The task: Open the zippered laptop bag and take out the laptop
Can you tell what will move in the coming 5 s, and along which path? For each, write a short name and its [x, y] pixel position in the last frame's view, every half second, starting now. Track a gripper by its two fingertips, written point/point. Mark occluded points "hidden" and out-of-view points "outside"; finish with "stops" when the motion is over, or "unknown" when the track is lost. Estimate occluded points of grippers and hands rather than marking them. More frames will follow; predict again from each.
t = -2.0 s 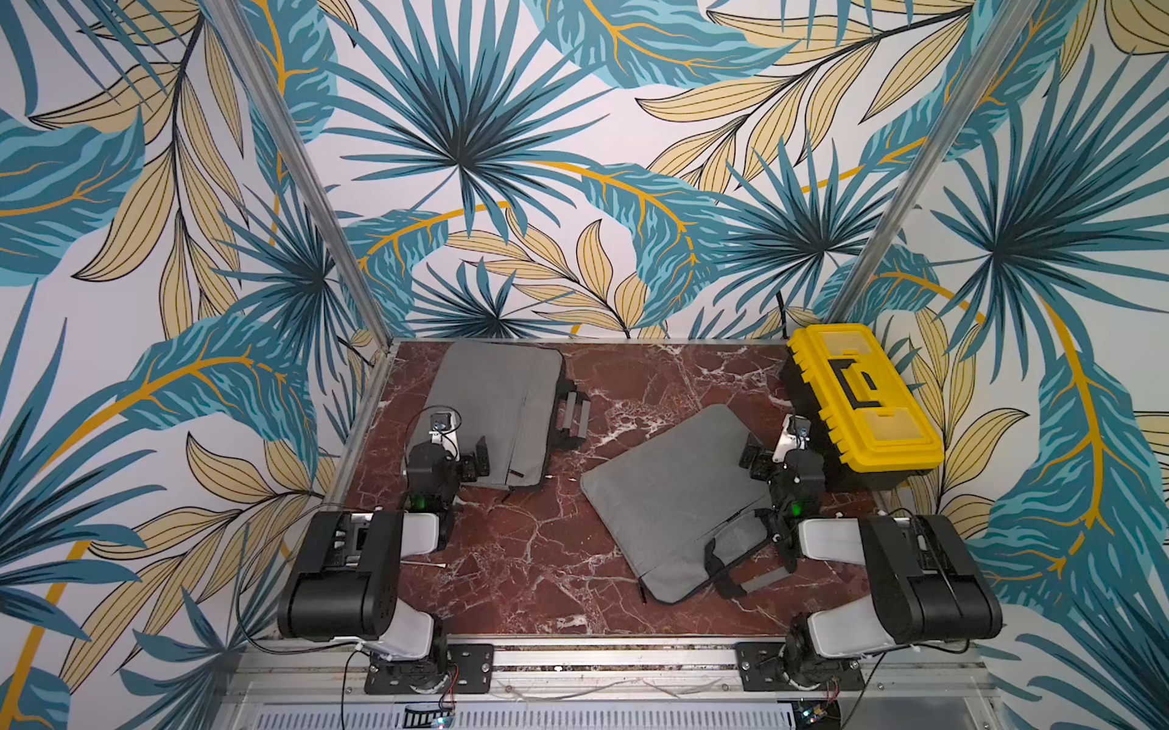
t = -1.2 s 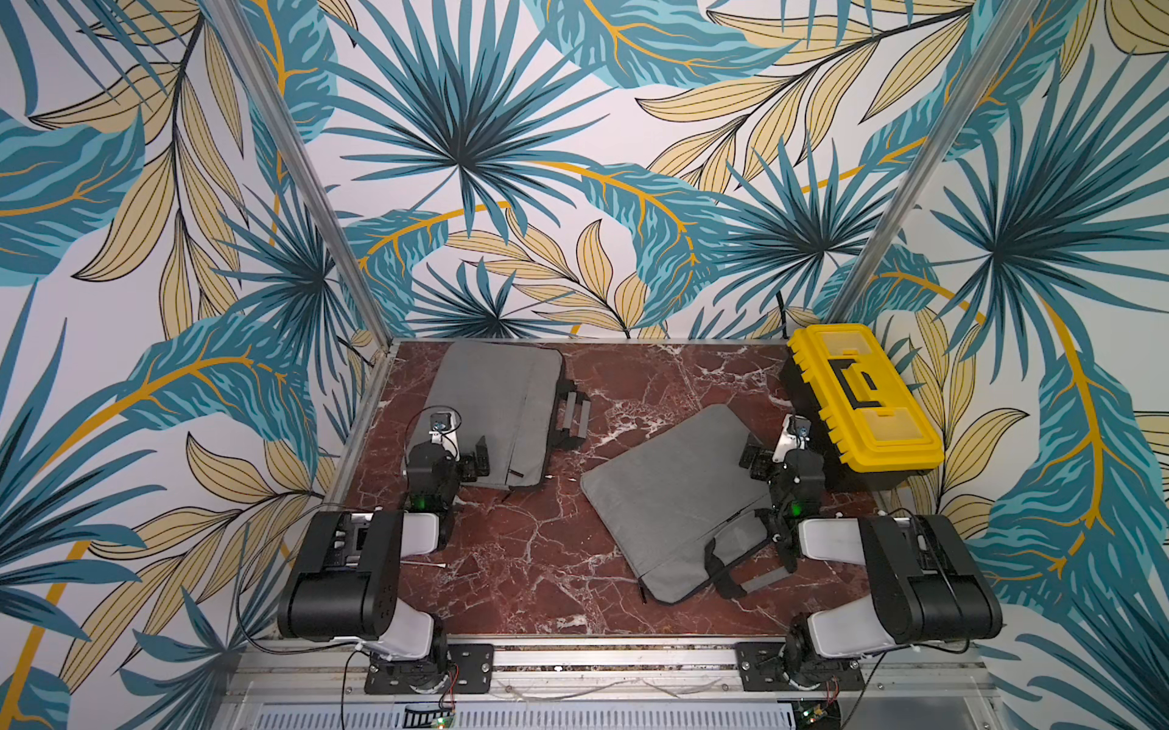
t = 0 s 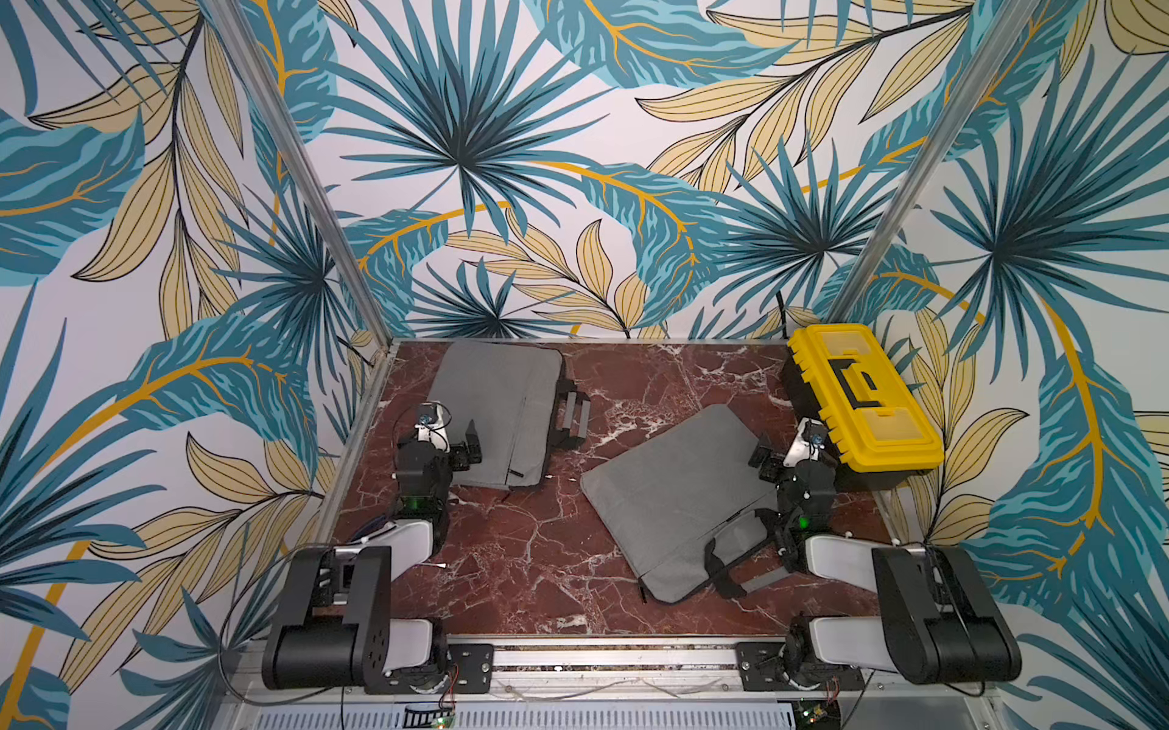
robot's left gripper: [424, 427]/[471, 424] [416, 411]/[463, 400] [402, 417]/[447, 398] [408, 447]/[452, 429] [412, 449]/[455, 431] [423, 455]/[461, 437] [448, 457]/[474, 440] [468, 458]/[492, 440] [428, 477]/[462, 454] [407, 454]/[448, 433] [415, 452]/[450, 432]
robot's right gripper: [765, 433]/[812, 445] [776, 403]/[822, 422] [703, 412]/[750, 421] [685, 448]/[731, 459] [695, 479]/[743, 493] [670, 465]/[713, 477] [627, 457]/[663, 462] [594, 450]/[629, 449] [568, 467]/[598, 463] [530, 483]/[561, 473] [526, 495]/[554, 483]

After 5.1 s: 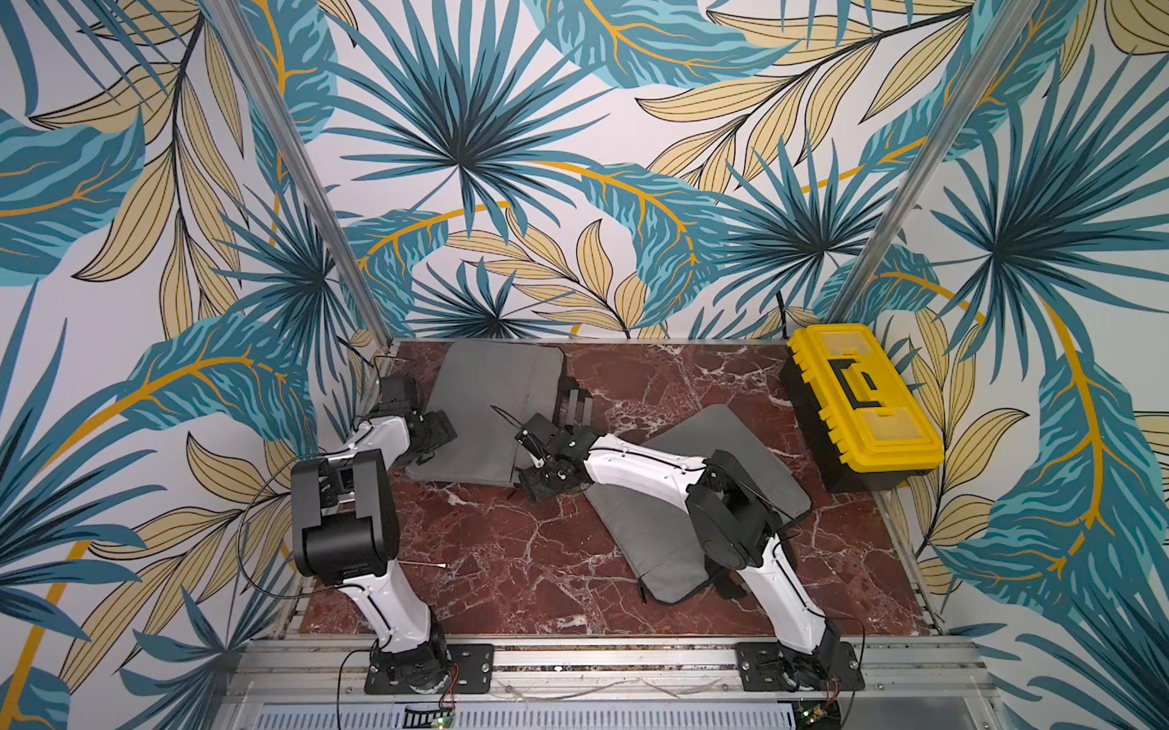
robot's left gripper: [418, 452]/[451, 433] [438, 459]/[464, 440] [441, 472]/[466, 451] [443, 484]/[464, 465] [445, 485]/[467, 465] [447, 486]/[468, 467] [447, 487]/[465, 471] [448, 497]/[469, 475] [455, 495]/[471, 475] [463, 482]/[465, 479] [463, 481]/[464, 479]
robot's right gripper: [527, 492]/[554, 480] [557, 466]/[578, 459] [574, 460]/[594, 456] [553, 452]/[573, 452] [555, 459]/[574, 460] [548, 464]/[564, 464] [561, 464]/[562, 464] [561, 465]/[562, 465] [561, 465]/[561, 465] [574, 463]/[575, 463] [588, 458]/[589, 458]

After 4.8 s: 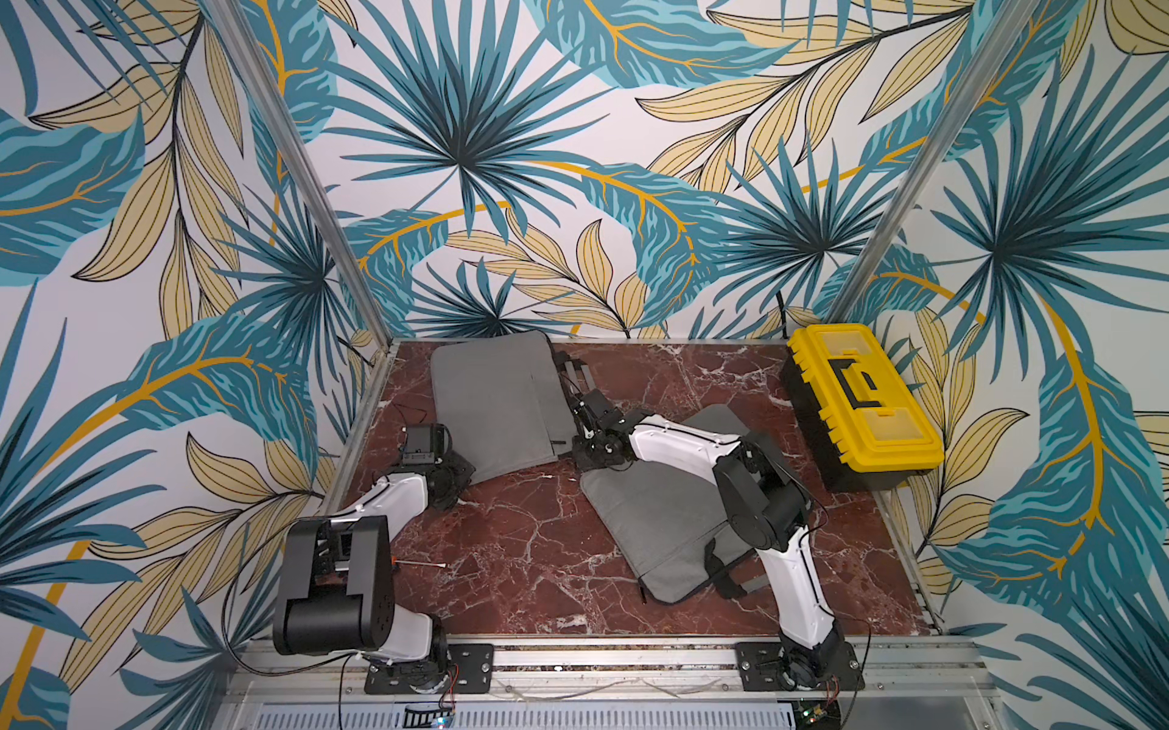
robot's left gripper: [463, 481]/[464, 479] [466, 480]/[467, 478] [456, 468]/[457, 466] [434, 457]/[436, 456] [415, 457]/[434, 435] [461, 470]/[481, 443] [511, 474]/[528, 453] [531, 486]/[546, 470] [532, 478]/[546, 462] stops
robot's right gripper: [584, 459]/[585, 459] [594, 456]/[594, 456] [585, 456]/[586, 456] [563, 470]/[564, 470] [562, 472]/[563, 472] stops

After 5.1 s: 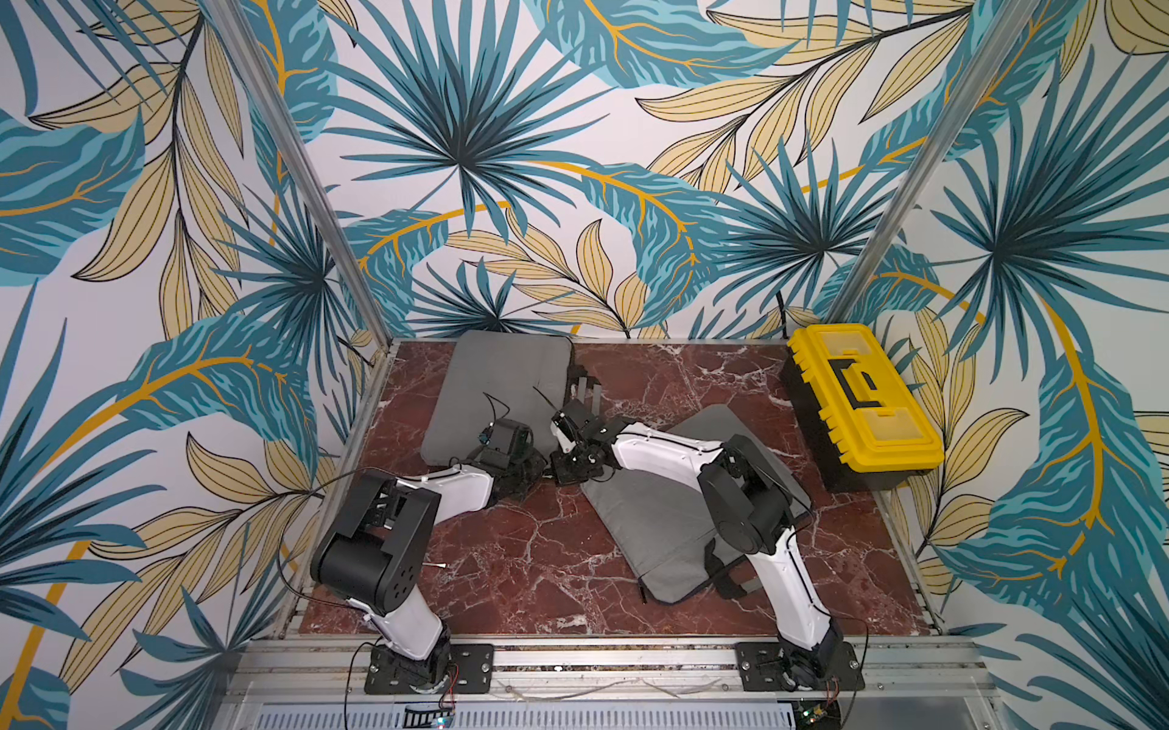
robot's left gripper: [540, 470]/[542, 468] [543, 469]/[544, 468] [542, 473]/[543, 472] [541, 474]/[542, 473] [536, 470]/[537, 469] [532, 468]/[532, 467] [525, 471]/[526, 470] [518, 478]/[518, 477] [507, 486]/[508, 485] [499, 490]/[500, 489] [494, 491]/[494, 490]
robot's right gripper: [558, 478]/[558, 478] [565, 476]/[566, 476] [568, 475]/[568, 475] [570, 475]/[570, 475] [567, 467]/[568, 467] [567, 463]/[568, 463] [566, 462]/[566, 462] [566, 458]/[567, 458] [582, 447]/[582, 447] [601, 439]/[601, 439] [604, 437]/[605, 437]

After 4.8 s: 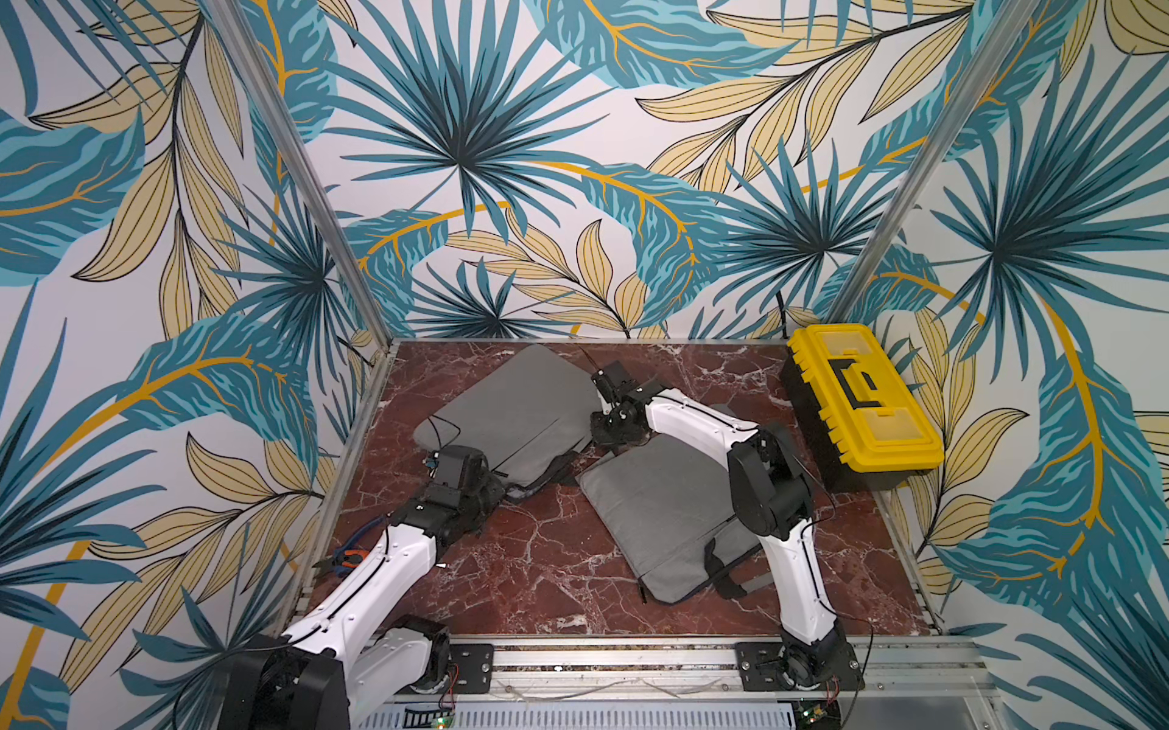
robot's left gripper: [495, 491]/[496, 490] [492, 492]/[492, 491] [480, 493]/[481, 492] [460, 492]/[461, 491] [444, 493]/[445, 491] [434, 486]/[435, 485] [415, 458]/[424, 449] [456, 450]/[475, 428] [536, 473]/[560, 457] [540, 468]/[565, 457] [544, 470]/[550, 468]

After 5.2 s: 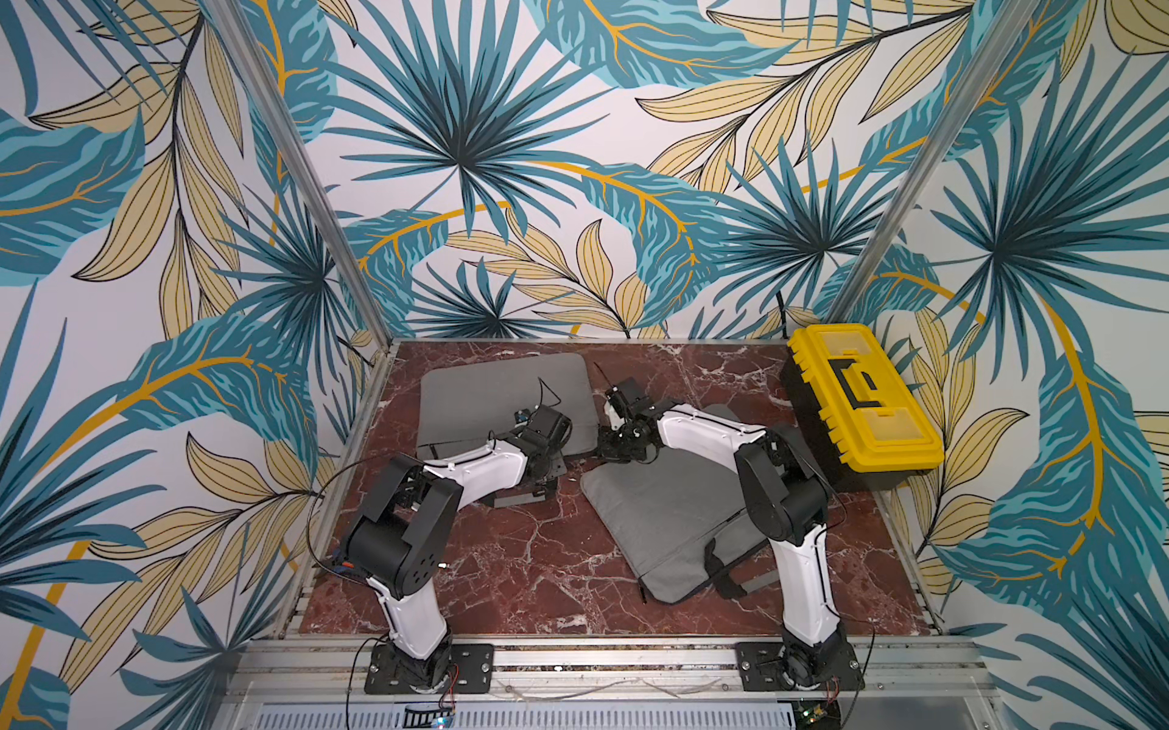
robot's left gripper: [543, 469]/[544, 469] [540, 459]/[541, 459] [529, 453]/[530, 452] [497, 453]/[502, 452] [502, 478]/[520, 468] [531, 481]/[553, 459] [547, 478]/[565, 455] [547, 478]/[564, 457] [553, 469]/[561, 458] stops
robot's right gripper: [603, 457]/[603, 457] [608, 448]/[608, 448] [602, 445]/[603, 445] [576, 460]/[577, 460] stops

